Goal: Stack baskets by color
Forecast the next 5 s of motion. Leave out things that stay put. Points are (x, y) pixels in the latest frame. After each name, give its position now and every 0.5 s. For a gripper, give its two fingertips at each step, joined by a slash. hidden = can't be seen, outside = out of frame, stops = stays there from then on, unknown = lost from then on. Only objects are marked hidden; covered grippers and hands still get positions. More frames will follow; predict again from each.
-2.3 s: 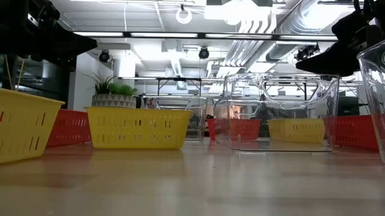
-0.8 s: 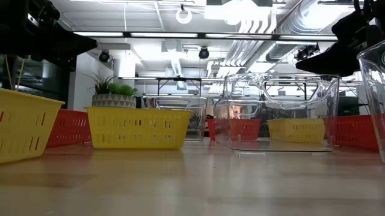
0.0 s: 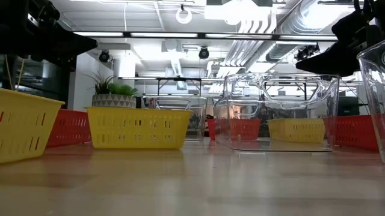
red plastic basket: (233, 130) (233, 130) (233, 130) (233, 130) (233, 130) (234, 129) (235, 129) (239, 120) (248, 97) (257, 74) (286, 53)
clear plastic bin: (176, 118) (176, 118) (176, 118) (176, 118) (176, 118) (176, 118) (176, 118) (172, 118) (164, 118) (156, 118) (155, 118)
robot's left gripper: (97, 44)/(97, 44) (97, 44)/(97, 44) (97, 44)/(97, 44) (97, 44)/(97, 43) (98, 33)/(98, 33) stops
robot's right gripper: (296, 67)/(296, 67) (296, 67)/(296, 67) (296, 67)/(296, 67) (301, 6)/(301, 6) (265, 44)/(270, 46) (237, 98)/(247, 101) (238, 120)/(248, 120) (238, 123)/(244, 122) (246, 121)/(247, 121) (270, 71)/(270, 71) (311, 39)/(311, 39)

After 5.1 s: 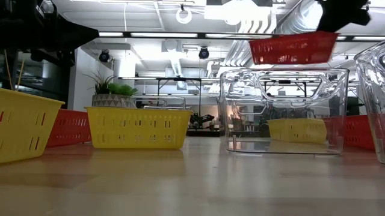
red plastic basket: (293, 49) (329, 76) (334, 94) (306, 31) (325, 61) hidden (311, 53) (356, 91) (355, 85) (354, 92) (352, 108)
clear plastic bin: (283, 111) (283, 111) (277, 111) (272, 111) stops
robot's right gripper: (316, 42)/(316, 42) (366, 55)/(366, 55) (373, 68)/(373, 68) (335, 31)/(335, 31) (321, 28)/(321, 28) outside (339, 43)/(339, 43) outside outside outside outside

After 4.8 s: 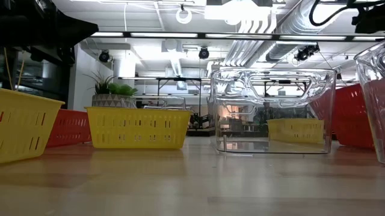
red plastic basket: (352, 108) (352, 109) (357, 111) (363, 124) stops
robot's left gripper: (98, 27)/(98, 27) (98, 27)/(98, 27) (98, 27)/(98, 26) (98, 27)/(98, 26) (96, 22)/(96, 22) (92, 9)/(91, 8) (112, 5)/(111, 2) (127, 8)/outside (116, 27)/(117, 16) (59, 85)/(64, 82) (37, 109)/(42, 112)
robot's right gripper: outside outside outside (373, 65)/outside (304, 39)/(312, 47) (245, 44)/(247, 53) (242, 2)/(241, 13) (240, 8)/(240, 18) (240, 10)/(240, 21) (240, 16)/(240, 26) (240, 16)/(240, 27)

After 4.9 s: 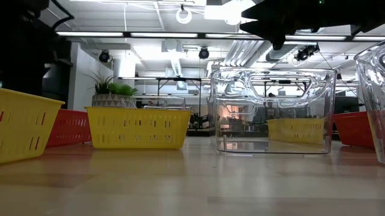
red plastic basket: (53, 128) (53, 128) (53, 128) (46, 112) (104, 59) (147, 49) (165, 53) (172, 57) (179, 61) (192, 56) (225, 35)
robot's left gripper: (35, 109)/(41, 111) (36, 114)/(42, 118) (36, 120)/(40, 124) (45, 105)/(45, 105) (103, 43)/(103, 43) (139, 24)/(139, 24) (155, 51)/(155, 51) (157, 47)/(157, 47) (159, 44)/(160, 44) (175, 33)/(184, 34) outside
robot's right gripper: (240, 16)/(240, 27) (240, 18)/(240, 29) (240, 19)/(240, 30) (240, 19)/(240, 30) (240, 17)/(240, 28) (229, 22)/(231, 33) (200, 47)/(208, 52) (197, 51)/(206, 56) (201, 54)/(202, 54) (208, 53)/(208, 53) (237, 23)/(237, 23)

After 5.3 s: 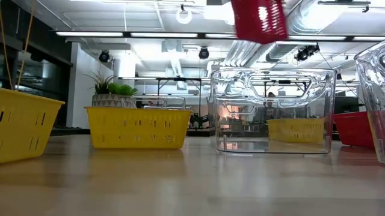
red plastic basket: (259, 14) (290, 34) (321, 53) (339, 63) (347, 68) (356, 73) (361, 87) (362, 91) (362, 91) (362, 96) (362, 96)
robot's right gripper: outside (340, 26)/(340, 26) (338, 38)/(338, 38) (333, 17)/(333, 17) outside outside outside outside outside outside (341, 28)/(355, 40)

